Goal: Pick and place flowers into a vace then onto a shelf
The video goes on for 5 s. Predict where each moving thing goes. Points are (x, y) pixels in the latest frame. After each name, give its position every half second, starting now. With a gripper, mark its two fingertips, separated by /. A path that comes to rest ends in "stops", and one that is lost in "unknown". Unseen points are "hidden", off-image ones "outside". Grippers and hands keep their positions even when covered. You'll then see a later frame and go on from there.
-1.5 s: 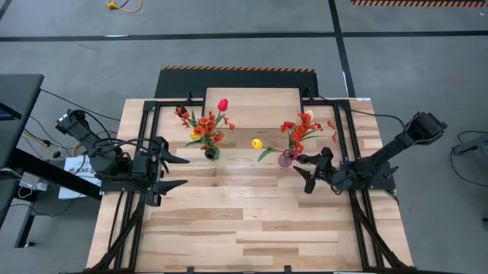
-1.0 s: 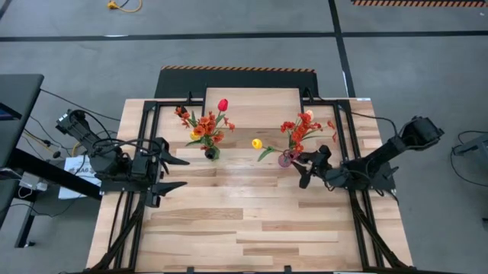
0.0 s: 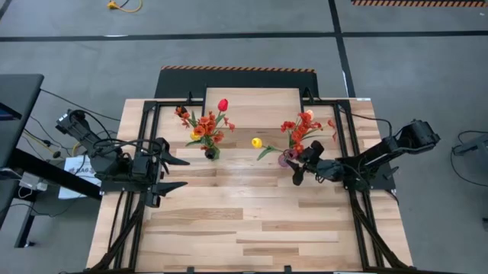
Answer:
robot's right gripper: (285, 159)/(290, 150) (282, 159)/(288, 150) (282, 156)/(287, 147) (282, 155)/(287, 148) (281, 154)/(285, 148) (277, 156)/(280, 149) (284, 145)/(285, 142) (281, 150)/(283, 145) (280, 157)/(284, 147) (283, 162)/(287, 149) (288, 166)/(292, 152)

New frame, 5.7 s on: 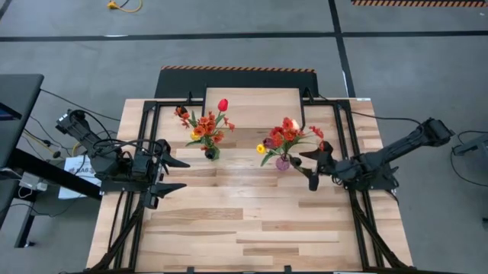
purple vase with flowers: (287, 142) (287, 142) (287, 142) (287, 142) (287, 142) (287, 142) (283, 140) (279, 136) (280, 132) (283, 128) (289, 115)
robot's right gripper: (295, 166)/(299, 154) (295, 166)/(300, 155) (292, 166)/(297, 155) (286, 165)/(292, 154) (281, 166)/(286, 154) (281, 161)/(287, 150) (281, 160)/(286, 151) (282, 158)/(284, 153) (282, 157)/(284, 153) (282, 155)/(284, 151) (281, 142)/(283, 137)

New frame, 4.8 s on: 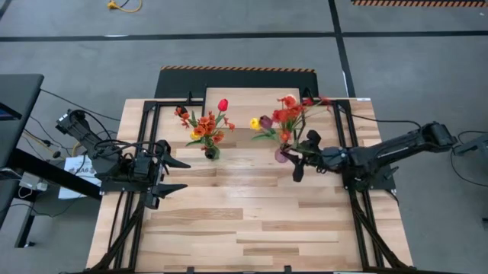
purple vase with flowers: (284, 126) (296, 99) (304, 78) (300, 79) stops
robot's left gripper: (191, 167)/(188, 185) (191, 167)/(188, 185) (191, 167)/(188, 185) (191, 167)/(188, 185) (191, 167)/(188, 185) (191, 167)/(188, 185) (191, 167)/(188, 185) (191, 168)/(187, 185) (195, 176)/(192, 193) (209, 184)/(212, 196) (212, 187)/(218, 198)
robot's right gripper: (281, 151)/(283, 147) (286, 120)/(289, 115) (289, 102)/(293, 99) (287, 102)/(291, 99) (283, 107)/(291, 99) (283, 107)/(292, 99) (289, 106)/(298, 97) (289, 120)/(296, 109) (293, 139)/(297, 126) (295, 162)/(296, 148) (301, 181)/(300, 167)

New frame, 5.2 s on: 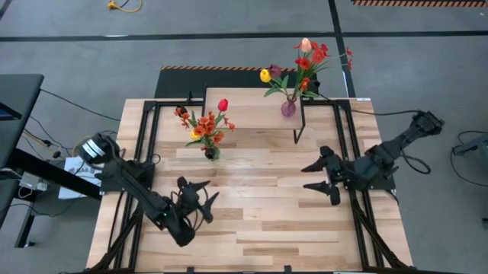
robot's left gripper: (211, 181)/(219, 191) (214, 172)/(223, 181) (209, 168)/(219, 175) (199, 160)/(209, 167) (195, 155)/(206, 161) (194, 153)/(205, 159) (201, 165)/(211, 173) (202, 170)/(208, 176) (209, 177)/(215, 183) (218, 186)/(223, 195) (219, 189)/(225, 201)
robot's right gripper: (304, 186)/(301, 172) (303, 166)/(308, 154) (303, 166)/(308, 154) (303, 167)/(308, 153) (303, 166)/(308, 152) (303, 166)/(308, 152) (303, 166)/(308, 152) (303, 168)/(307, 154) (302, 169)/(307, 155) (302, 177)/(304, 162) (301, 180)/(303, 165)

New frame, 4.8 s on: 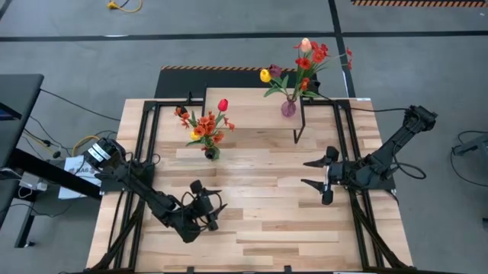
robot's left gripper: (222, 191)/(227, 203) (213, 179)/(219, 190) (204, 169)/(209, 180) (201, 154)/(208, 163) (204, 147)/(211, 156) (205, 144)/(212, 152) (206, 142)/(213, 150) (209, 142)/(215, 151) (209, 140)/(215, 149) stops
robot's right gripper: (302, 179)/(303, 165) (299, 181)/(301, 167) (293, 178)/(297, 165) (291, 170)/(296, 157) stops

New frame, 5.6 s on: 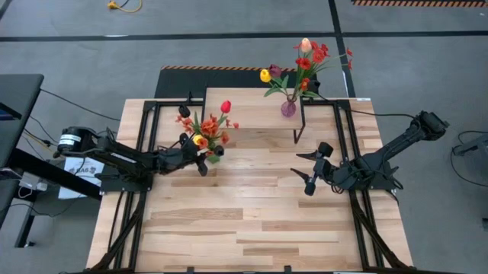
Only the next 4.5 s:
green vase with flowers: (209, 132) (204, 135) (201, 136) (183, 129) (180, 115) (186, 99) (192, 84) (194, 81) (196, 81) (199, 81)
robot's left gripper: (211, 144)/(214, 148) (215, 147)/(217, 151) (221, 148)/(223, 153) (213, 141)/(215, 146) (205, 124)/(207, 129) (209, 106)/(212, 110) (208, 98)/(210, 102) stops

